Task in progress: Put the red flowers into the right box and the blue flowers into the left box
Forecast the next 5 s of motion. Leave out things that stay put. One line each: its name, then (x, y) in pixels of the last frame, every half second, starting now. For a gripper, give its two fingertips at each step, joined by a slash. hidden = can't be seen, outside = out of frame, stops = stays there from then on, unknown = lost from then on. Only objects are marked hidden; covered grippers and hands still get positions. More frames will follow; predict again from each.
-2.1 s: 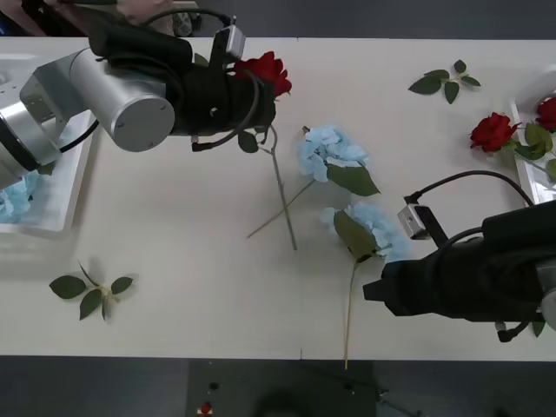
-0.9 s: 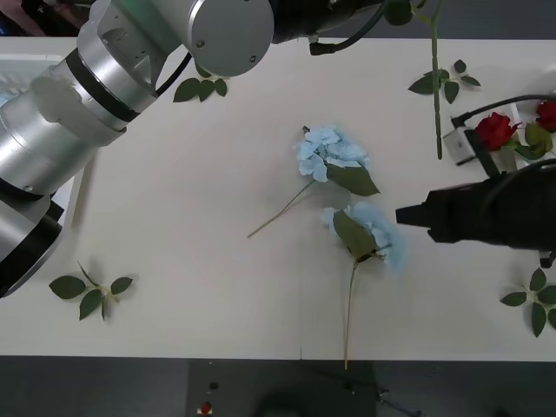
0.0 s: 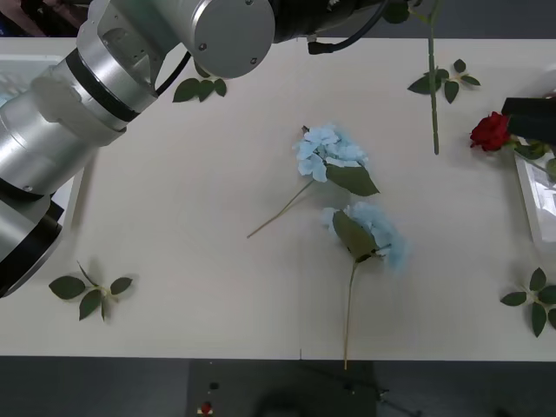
red rose: (429, 27) (427, 26) (427, 25) (412, 24) (400, 26) (428, 35) (546, 52) hidden hidden hidden hidden
robot's left gripper: outside outside outside outside outside outside (344, 84)/(300, 59) (263, 163)/(227, 132) (268, 160)/(235, 129) (265, 160)/(232, 132) (259, 166)/(230, 134)
robot's right gripper: (509, 118)/(505, 105) (437, 108)/(442, 92) (402, 81)/(409, 69) (382, 69)/(382, 69) (374, 72)/(374, 71) (411, 85)/(411, 85) outside outside outside (551, 162)/outside (483, 188)/(492, 188)

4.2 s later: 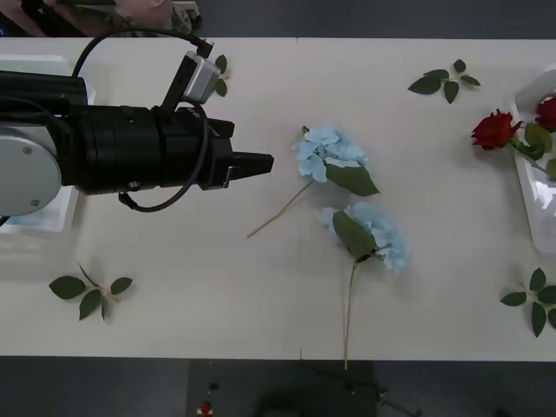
blue hydrangea: (323, 171) (323, 171) (323, 171) (323, 171) (323, 171) (323, 171) (323, 171) (323, 171) (324, 171) (326, 173) (174, 101)
blue hydrangea: (363, 256) (363, 256) (363, 256) (363, 256) (363, 256) (363, 256) (363, 256) (363, 256) (362, 252) (359, 230) (382, 151)
robot's left gripper: (268, 161)/(234, 131) (262, 160)/(229, 132) (255, 168)/(229, 134) (251, 152)/(226, 117) (254, 159)/(229, 123) (256, 173)/(227, 139) (286, 186)/(259, 152) (311, 203)/(288, 168) (326, 209)/(308, 178) (314, 195)/(314, 195) (196, 125)/(195, 125)
robot's right gripper: outside (527, 145)/(537, 141) (478, 218)/(487, 210) (389, 281)/(413, 279) (377, 277)/(403, 274) (373, 281)/(398, 277) (346, 288)/(370, 285) (333, 280)/(358, 280) (347, 274)/(352, 274) (341, 260)/(341, 260) (383, 153)/(383, 153)

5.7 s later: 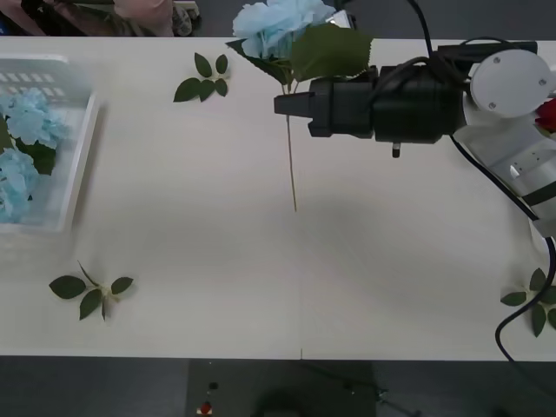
blue hydrangea: (4, 135) (6, 149) (7, 158) hidden hidden hidden hidden (7, 158) stops
blue hydrangea: (297, 68) (263, 48) (233, 34) (208, 29) (203, 28) (204, 28) (195, 23) (65, 42) (25, 102) (8, 154) (20, 182)
robot's left gripper: outside outside (3, 165)/outside (172, 196)/(160, 158) (234, 169)/(223, 143) (238, 144)/(238, 144) (227, 133)/(227, 133) (56, 123)/(56, 123) outside outside outside
robot's right gripper: (277, 103)/(277, 103) (237, 72)/(237, 72) (208, 67)/(209, 66) (179, 62)/(180, 62) (179, 58)/(180, 58) (179, 58)/(180, 58) (172, 63)/(192, 55) (184, 77)/(206, 64) (302, 131)/(304, 98) (349, 155)/(347, 123) (365, 156)/(358, 122)

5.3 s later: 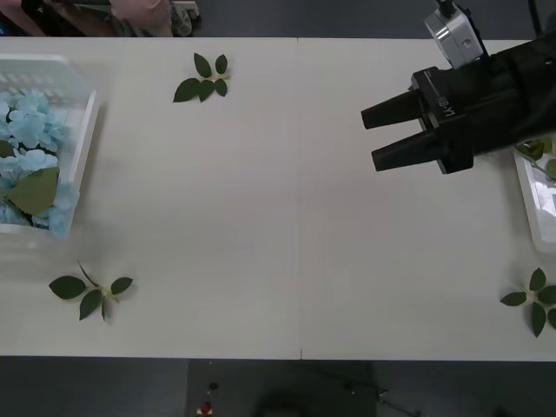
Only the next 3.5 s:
robot's left gripper: outside outside outside outside (143, 229)/(123, 170) (200, 203)/(182, 142) (200, 202)/(185, 136) (204, 188)/(189, 120)

